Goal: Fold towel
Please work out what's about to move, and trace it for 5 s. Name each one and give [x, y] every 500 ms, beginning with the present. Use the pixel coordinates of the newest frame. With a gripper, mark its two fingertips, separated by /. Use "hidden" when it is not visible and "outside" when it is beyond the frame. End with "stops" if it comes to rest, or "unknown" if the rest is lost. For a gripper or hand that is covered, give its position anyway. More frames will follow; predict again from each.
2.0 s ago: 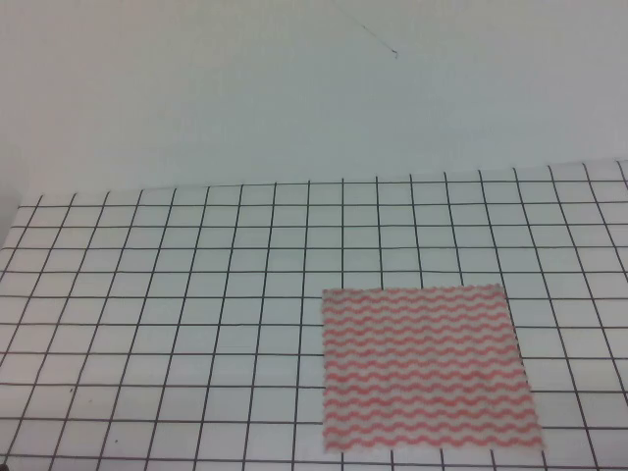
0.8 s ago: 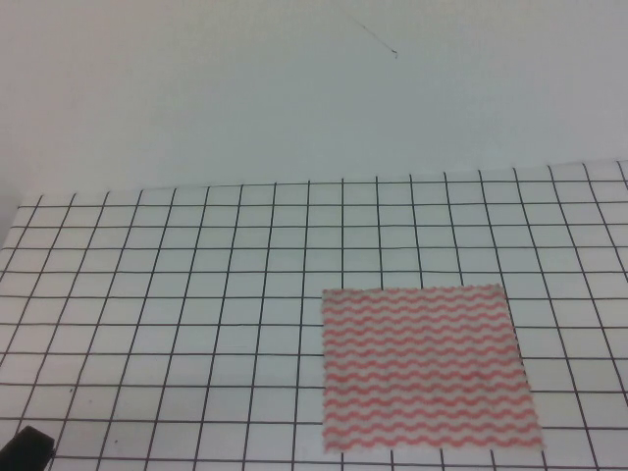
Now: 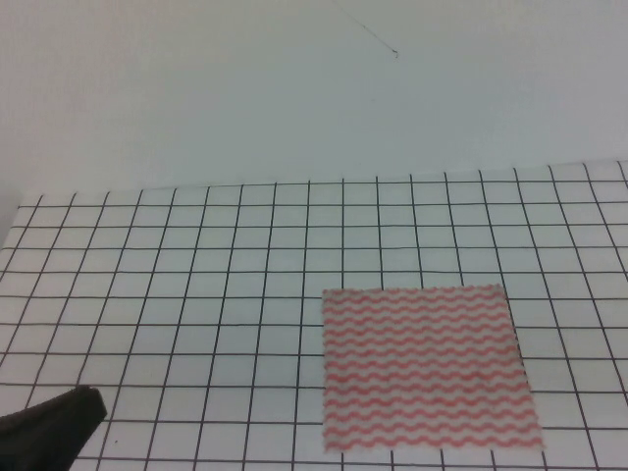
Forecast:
pink and white wavy striped towel: [424, 369] [424, 369] [424, 369] [424, 369] [424, 369] [418, 364] [420, 365] [422, 366] [422, 366] [420, 366] [417, 354]
left gripper: [84, 388]/[102, 401] [159, 376]/[139, 449] [211, 365]/[201, 410] [236, 365]/[231, 395] [241, 371]/[236, 398] [241, 372]/[237, 398] [255, 387]/[250, 415] [268, 397]/[264, 425] [274, 392]/[273, 417] [274, 392]/[273, 417] [267, 383]/[268, 412]
right gripper: outside [583, 353]/[590, 374] [540, 380]/[564, 414] [514, 407]/[533, 429] [489, 413]/[513, 449] [467, 375]/[487, 408] [482, 359]/[506, 390] [495, 369]/[521, 399] [492, 405]/[514, 435] [474, 386]/[498, 409] [469, 326]/[492, 346]

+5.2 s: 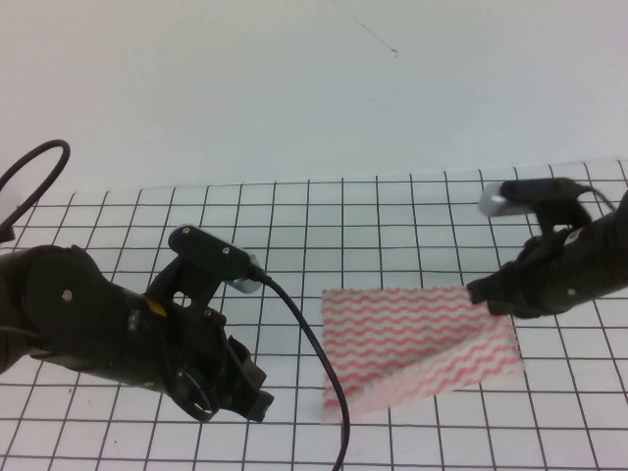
pink and white wavy striped towel: [416, 346] [419, 334] stops
left gripper: [263, 377]/[265, 409] [264, 352]/[271, 384] [283, 300]/[292, 330] [316, 284]/[319, 308] [345, 305]/[342, 323] [349, 312]/[346, 329] [354, 304]/[349, 319] [361, 310]/[355, 327] [362, 317]/[356, 335] [361, 306]/[357, 323] [364, 244]/[360, 262]
right gripper: [471, 290]/[493, 311] [485, 270]/[500, 288] [469, 293]/[492, 308] [463, 310]/[494, 326] [467, 306]/[497, 322] [467, 305]/[496, 321] [466, 304]/[496, 320] [466, 303]/[494, 319] stops

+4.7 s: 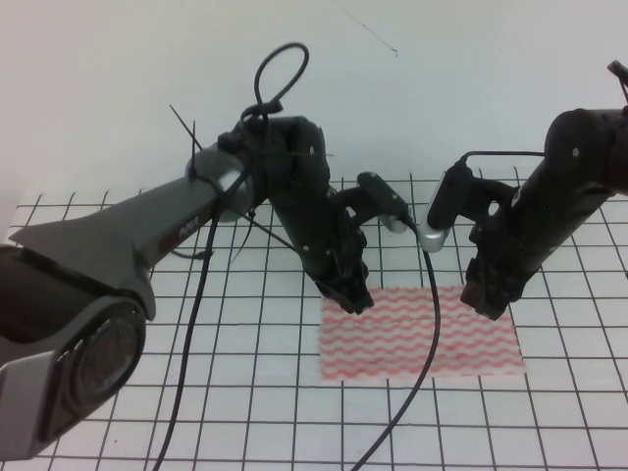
pink and white wavy striped towel: [419, 334] [419, 334] [419, 334] [419, 334] [419, 332] [417, 321] [415, 309] [417, 304] stops
left gripper: [367, 295]/[362, 311] [362, 210]/[358, 229] [276, 231]/[265, 264] [262, 264]/[258, 297] [250, 291]/[252, 323] [251, 289]/[254, 322] [252, 289]/[255, 322] [254, 293]/[258, 325] [247, 289]/[251, 320] [225, 275]/[230, 302] [203, 260]/[208, 285]
right gripper: [465, 301]/[494, 318] [461, 299]/[489, 316] [437, 311]/[472, 328] [426, 327]/[461, 344] [418, 336]/[451, 352] [416, 311]/[449, 333] [413, 290]/[446, 316] [415, 291]/[442, 313] [406, 294]/[431, 314] [381, 301]/[408, 317] [356, 308]/[386, 321]

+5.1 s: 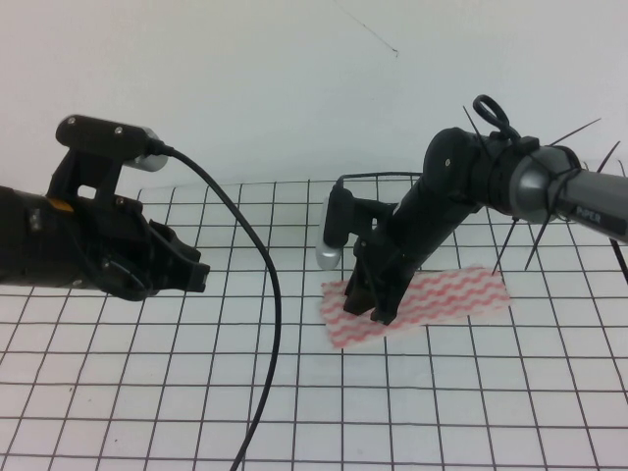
pink and white wavy striped towel: [415, 303] [416, 301] [416, 298] [417, 296] [417, 296] [417, 296] [414, 296] [401, 296] [388, 296] [376, 296] [369, 297]
left gripper: [198, 257]/[204, 282] [199, 258]/[205, 283] [200, 258]/[205, 284] [202, 259]/[206, 285] [206, 260]/[208, 286] [209, 260]/[211, 286] [214, 261]/[213, 287] [217, 266]/[214, 292] [219, 272]/[214, 297] [222, 279]/[215, 304] [224, 286]/[215, 311]
right gripper: [351, 309]/[382, 322] [378, 279]/[407, 289] [404, 248]/[433, 257] [431, 230]/[459, 236] [461, 261]/[487, 263] [491, 292]/[515, 291] [475, 293]/[502, 292] [444, 293]/[463, 292] [412, 293]/[423, 293] [377, 295]/[384, 296] [345, 300]/[352, 302]

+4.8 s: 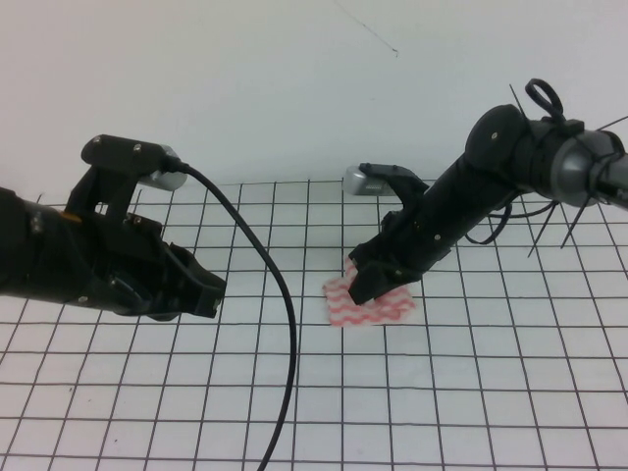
left gripper: [224, 286]/[215, 310] [225, 287]/[216, 312] [225, 291]/[215, 315] [225, 293]/[215, 318] [226, 293]/[216, 318] [225, 292]/[215, 317] [225, 294]/[213, 320] [159, 263]/[128, 354] [101, 297]/[79, 425] [90, 332]/[82, 458] [66, 366]/[64, 458]
right gripper: [354, 298]/[361, 299] [332, 302]/[339, 306] [351, 285]/[358, 290] [362, 257]/[370, 266] [369, 238]/[380, 252] [384, 261]/[397, 275] [381, 268]/[392, 279] [489, 103]/[497, 111] outside outside outside

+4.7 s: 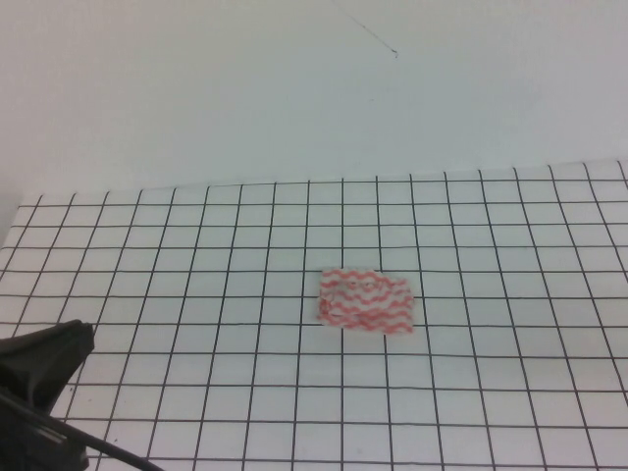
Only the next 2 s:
left gripper: [89, 331]/[82, 457] [50, 390]/[52, 459] [11, 449]/[21, 461] [4, 466]/[17, 466] [6, 468]/[19, 468]

